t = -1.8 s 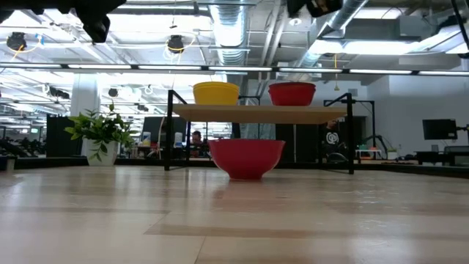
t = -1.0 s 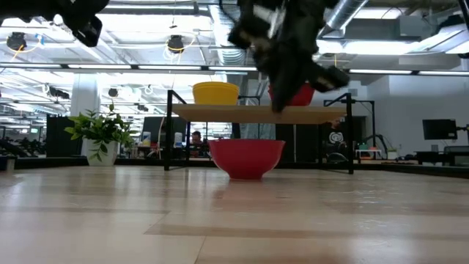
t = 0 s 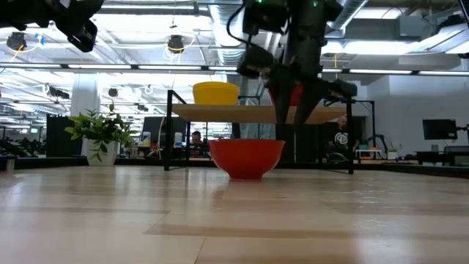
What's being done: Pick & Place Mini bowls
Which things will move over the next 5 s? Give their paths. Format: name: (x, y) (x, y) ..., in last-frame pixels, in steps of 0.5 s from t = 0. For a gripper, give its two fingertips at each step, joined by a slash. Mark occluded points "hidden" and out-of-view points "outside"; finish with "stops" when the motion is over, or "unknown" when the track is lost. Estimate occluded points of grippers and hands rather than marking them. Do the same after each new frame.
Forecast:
red mini bowl: (246, 158) (246, 158) (246, 158) (244, 158) (296, 37) (316, 11) (290, 28) (285, 50) (292, 69) (295, 78) (292, 83)
robot's right gripper: (282, 130)/(294, 133) (276, 146)/(288, 150) (272, 152)/(283, 156) (277, 154)/(278, 154) (308, 54)/(308, 54) (347, 16)/(347, 16) (303, 38)/(303, 38) (297, 56)/(297, 56) (306, 73)/(306, 73) (310, 80)/(310, 80) (306, 80)/(306, 80)

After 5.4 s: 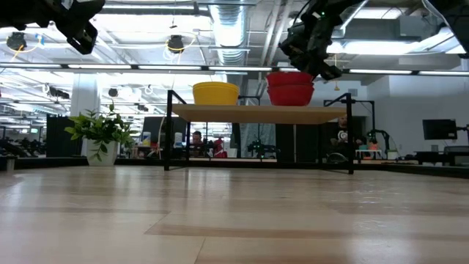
robot's right gripper: (303, 86)/(303, 86) (304, 86)/(305, 87) (307, 83)/(311, 85) (308, 77)/(312, 80) (306, 69)/(307, 70) (310, 84)/(310, 84) (294, 56)/(294, 56) (291, 66)/(291, 66) (290, 70)/(290, 70) (290, 72)/(290, 72) (289, 74)/(289, 74)

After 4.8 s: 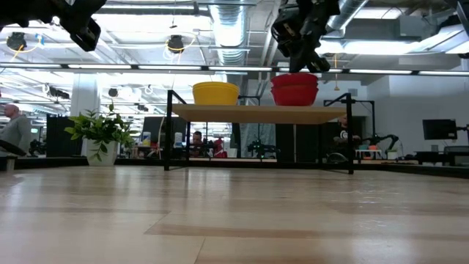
robot's left gripper: outside outside outside outside outside outside outside (116, 2)/outside (125, 23)/(113, 5) (124, 42)/(114, 27) (122, 54)/(113, 41)
robot's right gripper: (290, 74)/(290, 74) (291, 63)/(291, 63) (300, 79)/(300, 79) (305, 81)/(305, 81) (305, 81)/(305, 81) (312, 38)/(312, 38) (356, 4)/(356, 4) outside (370, 50)/(370, 50) (365, 62)/(365, 62) (362, 68)/(362, 68)

